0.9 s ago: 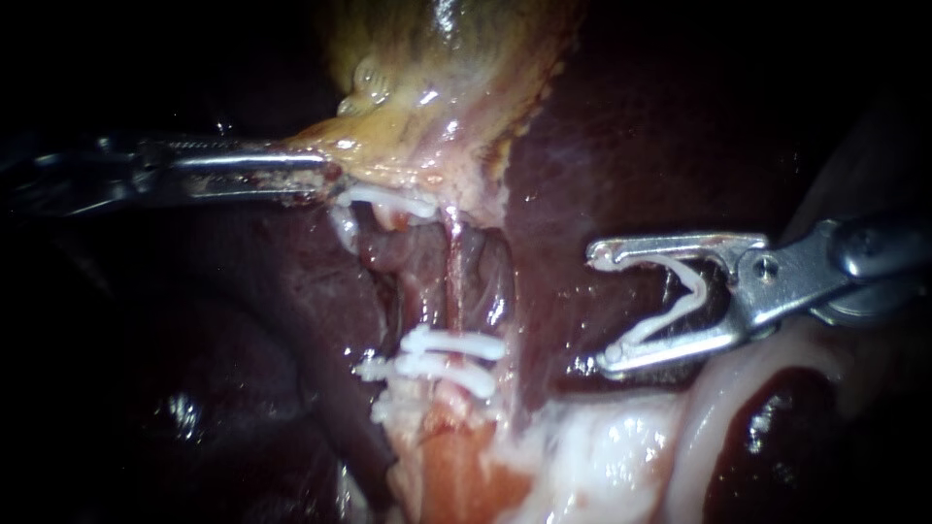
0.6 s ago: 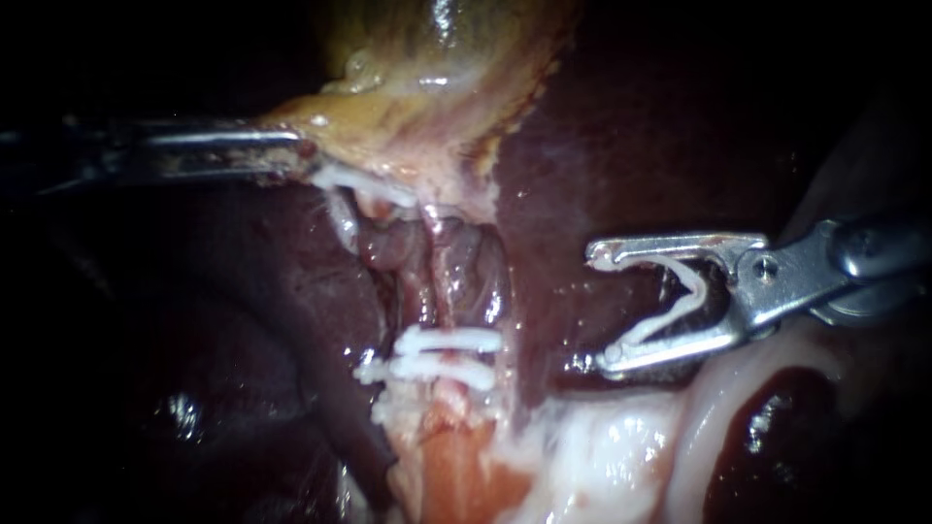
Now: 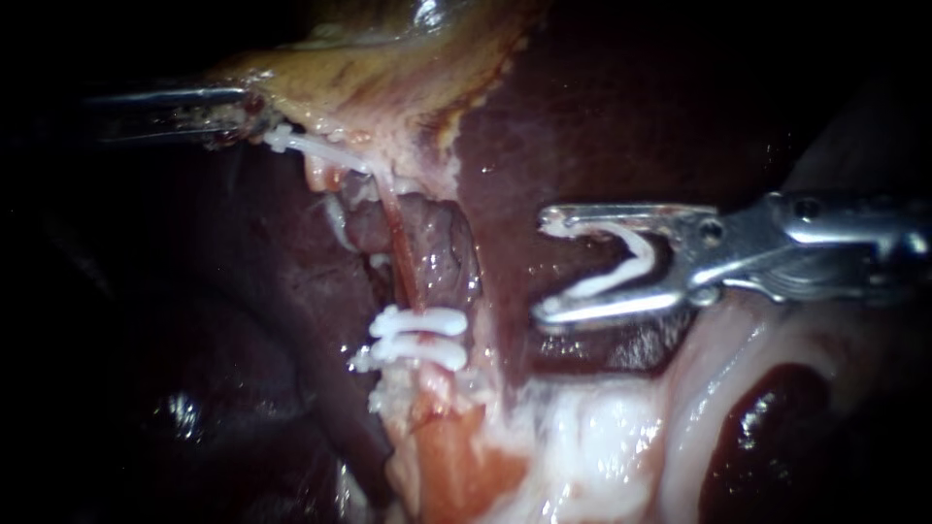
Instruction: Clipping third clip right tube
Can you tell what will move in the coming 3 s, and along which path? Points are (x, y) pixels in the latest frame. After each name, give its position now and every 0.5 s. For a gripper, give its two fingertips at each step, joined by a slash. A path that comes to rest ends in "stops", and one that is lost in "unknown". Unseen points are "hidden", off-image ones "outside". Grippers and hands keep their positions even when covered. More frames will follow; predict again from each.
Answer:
white surgical clip: (606, 263) (491, 249) (428, 256) (387, 250) (379, 231) (377, 215) (380, 208)
right gripper: (542, 218)/(534, 314) (437, 213)/(419, 292) (372, 217)/(354, 298) (325, 212)/(308, 291) (310, 202)/(298, 269) (306, 208)/(299, 241) (309, 205)/(307, 227)

